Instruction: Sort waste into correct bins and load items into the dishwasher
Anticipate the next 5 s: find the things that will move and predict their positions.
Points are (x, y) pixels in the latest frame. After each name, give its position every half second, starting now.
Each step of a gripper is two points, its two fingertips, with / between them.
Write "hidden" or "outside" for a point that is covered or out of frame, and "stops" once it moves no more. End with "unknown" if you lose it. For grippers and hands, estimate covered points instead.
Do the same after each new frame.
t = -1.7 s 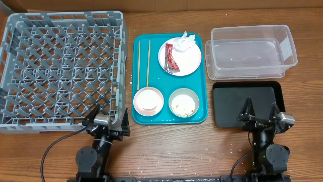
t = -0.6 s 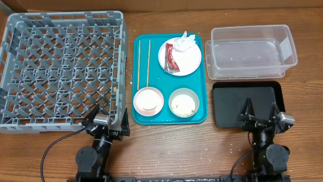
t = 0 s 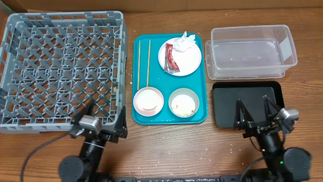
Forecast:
red wrapper: (171, 58) (171, 58) (171, 58) (171, 58) (176, 47) hidden hidden hidden (253, 56) hidden hidden
crumpled white napkin: (184, 42) (184, 42) (184, 42) (184, 42) (196, 73) (199, 81) (199, 81) (199, 82) (198, 82) (203, 62) (208, 42)
large white plate: (180, 57) (180, 57) (180, 57) (180, 57) (189, 70) (191, 73) stops
robot's left gripper: (94, 100)/(123, 106) (97, 86)/(126, 88) (118, 90)/(142, 91) (113, 87)/(140, 100) (108, 98)/(137, 114) stops
robot's right gripper: (238, 100)/(264, 96) (225, 72)/(250, 75) (173, 57)/(197, 53) (162, 66)/(176, 63) (174, 64)/(174, 64) (206, 45)/(206, 45) (211, 51)/(227, 53) (193, 74)/(209, 72) (190, 81)/(201, 81) (190, 82)/(196, 82) (204, 54)/(204, 54)

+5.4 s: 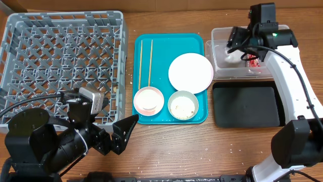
large white plate: (191, 73) (190, 73) (187, 70) (184, 69) stops
grey bowl: (183, 105) (183, 105) (183, 105) (183, 105) (183, 105) (185, 105) (193, 98) (204, 87) (234, 95) (240, 90) (240, 93)
white rice: (182, 108) (182, 108) (182, 108) (182, 108) (182, 108) (184, 108) (193, 101) (204, 90) (240, 104) (243, 106) (243, 106)
robot's right gripper: (229, 42)/(247, 47) (208, 76)/(208, 76) (208, 91)/(208, 91) (200, 75)/(200, 75) (178, 96)/(189, 94) (170, 105)/(176, 103) (177, 106)/(177, 106) (191, 80)/(191, 80) (227, 83)/(227, 83) (242, 82)/(242, 82) (241, 84)/(241, 84)

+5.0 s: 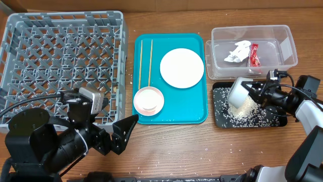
grey bowl: (240, 93) (235, 89) (214, 92) (191, 97) (187, 100) stops
white cup: (148, 100) (148, 100) (148, 100) (148, 100) (148, 100) (149, 100) (150, 100) (160, 90) (175, 72) (174, 90) (170, 91)
robot's left gripper: (108, 101)/(137, 116) (108, 101)/(137, 116) (108, 101)/(137, 116) (108, 101)/(137, 116) (108, 101)/(137, 116) (108, 100)/(137, 114) (93, 114)/(124, 119) (94, 109)/(123, 106) (142, 82)/(155, 91) (156, 87)/(154, 106) (164, 90)/(161, 109)
robot's right gripper: (241, 84)/(241, 84) (238, 81)/(238, 81) (211, 81)/(211, 81) (176, 105)/(176, 104) (169, 101)/(185, 94) (163, 96)/(178, 91) (158, 99)/(163, 98) (168, 95)/(168, 95) (196, 66)/(196, 66) (189, 80)/(189, 80) (180, 81)/(180, 81)

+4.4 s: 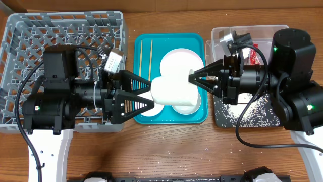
white cup: (175, 89) (171, 91) (167, 93) (167, 92) (112, 96) (67, 112) (74, 112) stops
robot's left gripper: (154, 86)/(153, 104) (164, 90)/(161, 111) (164, 87)/(161, 107) (162, 89)/(163, 102) (96, 106)/(113, 102) (59, 117)/(74, 107) (64, 116)/(84, 100) (65, 99)/(86, 87) (69, 115)/(98, 111) (64, 123)/(100, 119) (64, 123)/(100, 119)
robot's right gripper: (189, 79)/(189, 78) (180, 81)/(180, 81) (179, 82)/(179, 82) (182, 84)/(183, 71) (209, 70)/(218, 66) (212, 71)/(223, 69) (213, 73)/(224, 71) (207, 78)/(221, 76) (179, 81)/(190, 79) (159, 85)/(181, 80) (161, 93)/(179, 89)

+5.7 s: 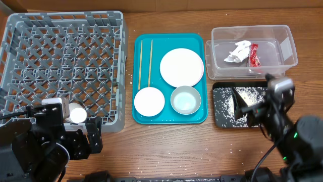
wooden chopstick: (150, 63) (150, 63) (150, 63) (150, 63) (150, 63) (150, 63) (150, 63) (150, 64) (138, 59) (118, 57) (115, 65)
robot's left gripper: (64, 123)/(100, 119) (64, 123)/(100, 119) (64, 123)/(100, 119) (64, 123)/(100, 119) (88, 90)/(118, 90) (133, 61)/(156, 61) (144, 65)/(156, 65) (151, 72)/(152, 72) (140, 54)/(140, 54) (113, 61)/(113, 61) (111, 67)/(116, 67)
robot's right gripper: (232, 88)/(265, 76) (227, 110)/(254, 103) (224, 107)/(251, 99) stops

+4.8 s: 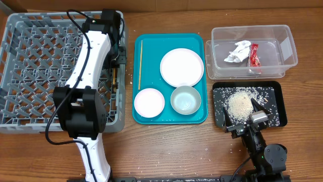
grey bowl: (185, 100) (185, 100) (185, 100) (185, 100) (185, 100) (185, 100) (185, 100) (185, 100) (184, 98) (179, 88) hidden
wooden chopstick: (115, 65) hidden hidden hidden hidden (112, 70) (112, 70) (112, 70) (112, 70) (112, 70) (111, 73)
wooden chopstick: (140, 65) (140, 65) (140, 65) (136, 65) (125, 66) (114, 68) (112, 69) (112, 70) (112, 70) (112, 70) (111, 73)
robot's left gripper: (114, 67)/(115, 66) (115, 65)/(117, 65) (140, 60)/(150, 60) (141, 70)/(142, 70) (129, 63)/(130, 63) (112, 72)/(113, 72) (111, 61)/(119, 60) (168, 79)/(176, 81) (167, 93)/(175, 94) (167, 91)/(167, 91) (94, 70)/(94, 70)

